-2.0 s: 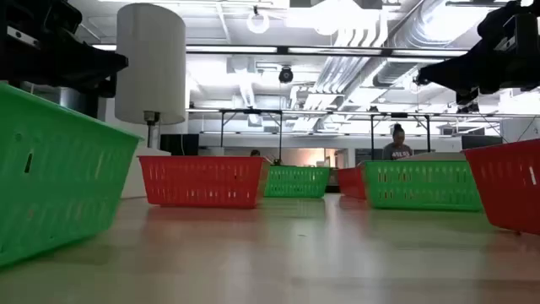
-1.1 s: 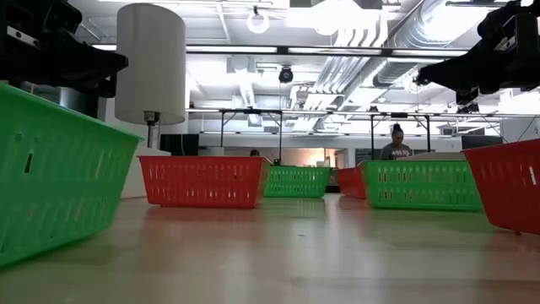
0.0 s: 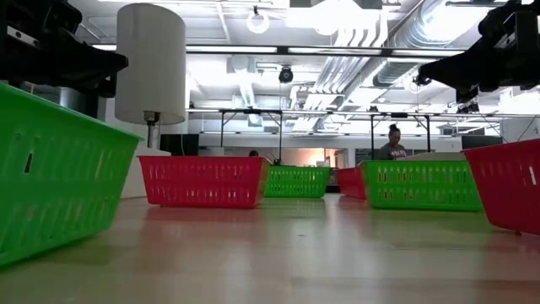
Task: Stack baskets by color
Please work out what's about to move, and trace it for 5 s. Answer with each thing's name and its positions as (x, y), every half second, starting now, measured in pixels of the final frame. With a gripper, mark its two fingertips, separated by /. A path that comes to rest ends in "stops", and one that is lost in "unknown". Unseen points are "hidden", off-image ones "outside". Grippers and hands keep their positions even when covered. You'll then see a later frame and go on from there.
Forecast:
robot's left gripper: (125, 61)/(125, 61) (125, 61)/(125, 61) (125, 61)/(125, 61) (122, 4)/(122, 4) outside outside outside outside (167, 4)/outside stops
robot's right gripper: (419, 71)/(419, 71) outside (395, 4)/(395, 4) (390, 11)/(390, 11) (390, 11)/(390, 11) (389, 9)/(389, 14) (376, 26)/(376, 40) (401, 58)/(394, 75) (426, 116)/(415, 128) (426, 173)/(418, 171) (425, 187)/(421, 185)

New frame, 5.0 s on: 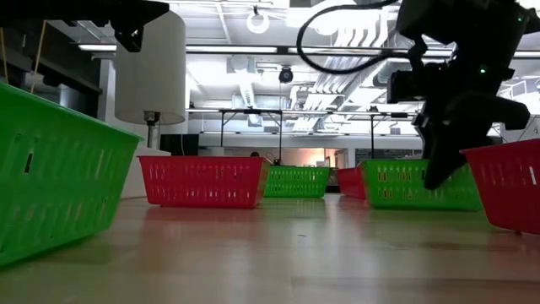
green plastic basket: (424, 184) (350, 100) (300, 113) (296, 142) (294, 157) (296, 154) (295, 152) (295, 155) (296, 160) (298, 167) (301, 177)
robot's right gripper: (425, 187)/(421, 185) (339, 86)/(339, 86) (295, 114)/(295, 114) (282, 148)/(282, 148) (286, 158)/(286, 158) (294, 153)/(294, 153) (296, 148)/(296, 148) (296, 151)/(296, 151) (298, 153)/(298, 153) (307, 144)/(301, 139) (336, 137)/(332, 137)

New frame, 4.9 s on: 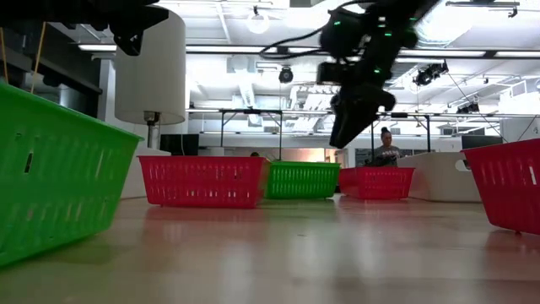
green plastic basket: (57, 173) (57, 173) (57, 173) (57, 173) (57, 173) (57, 173) (88, 148) (139, 105) (190, 63) (212, 46) (240, 64)
robot's left gripper: (167, 12)/outside (167, 12)/outside (167, 12)/(159, 0) outside (78, 104)/outside (62, 196)/outside (64, 135)/(61, 135) outside (213, 43)/(213, 43) (206, 52)/(206, 52) (223, 61)/(223, 61)
robot's right gripper: (337, 147)/(332, 145) (319, 62)/(318, 66) (320, 56)/(320, 57) (320, 58)/(320, 58) (324, 54)/(324, 54) (325, 58)/(325, 58) (326, 62)/(326, 62) (326, 61)/(326, 61) (325, 55)/(325, 55) (325, 52)/(325, 52) (326, 32)/(326, 32)

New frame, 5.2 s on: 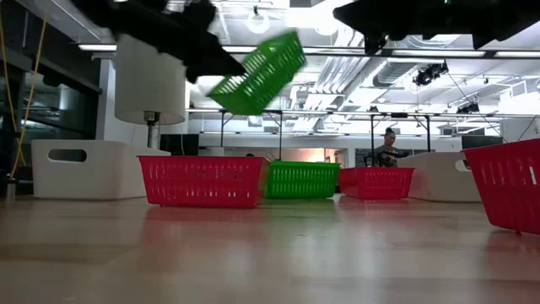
green plastic basket: (301, 177) (301, 177) (298, 178) (294, 177) (294, 177) (294, 177) (282, 173) (284, 176) stops
green plastic basket: (301, 182) (301, 182) (298, 182) (294, 182) (294, 182) (294, 182) (282, 178) (284, 181) stops
green plastic basket: (259, 75) (286, 136) (284, 143) (287, 155) (287, 155) (287, 155) (278, 160) (279, 158) (283, 164) (287, 173) (287, 173)
robot's left gripper: (247, 74)/(247, 74) (274, 126)/(274, 126) (271, 136)/(271, 136) (269, 134)/(273, 132) (277, 115)/(281, 113) (275, 123)/(275, 123) (274, 143)/(274, 143) (274, 124)/(274, 124) (274, 148)/(274, 148) (285, 90)/(285, 90) (215, 38)/(215, 38)
robot's right gripper: (333, 12)/(333, 12) (338, 18)/(338, 18) (339, 28)/(339, 28) (338, 29)/(338, 29) (337, 32)/(337, 32) (337, 37)/(337, 37) (338, 40)/(338, 40) (339, 45)/(339, 45) (339, 45)/(339, 45) (339, 45)/(339, 45) (337, 36)/(337, 36)

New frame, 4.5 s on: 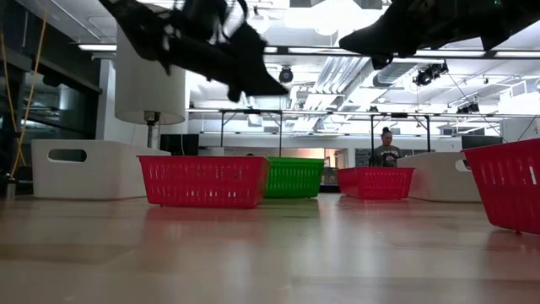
robot's left gripper: (285, 90)/(285, 90) (215, 38)/(215, 38) (168, 0)/(168, 0) (167, 4)/(167, 4) (167, 4)/(167, 4) (171, 12)/(171, 12) (188, 27)/(188, 27) (220, 74)/(219, 71) (229, 146)/(227, 147) (220, 178)/(216, 180) (228, 157)/(225, 158)
robot's right gripper: (339, 45)/(339, 45) (337, 36)/(337, 36) (334, 35)/(334, 35) (334, 32)/(334, 32) (334, 32)/(334, 32) (334, 32)/(334, 32) (334, 32)/(334, 32) (334, 32)/(334, 32) (334, 34)/(334, 34) (335, 41)/(335, 41) (335, 41)/(335, 41)

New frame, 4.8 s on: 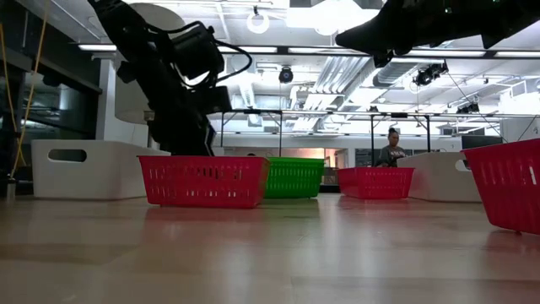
red plastic basket: (375, 182) (375, 182) (375, 182) (375, 182) (375, 182) (375, 182) (381, 182) (361, 172) (325, 89) (305, 59) (270, 51)
robot's left gripper: (220, 177)/(217, 178) (230, 92)/(228, 87) (173, 5)/outside outside stops
robot's right gripper: (335, 41)/(335, 41) (333, 42)/(333, 42) (333, 43)/(333, 43) (332, 53)/(332, 53) (336, 121)/(349, 124) (339, 170)/(355, 170) (344, 175)/(350, 174) (336, 157)/(336, 157) (312, 69)/(312, 69) (311, 29)/(311, 29) (262, 9)/(262, 9)

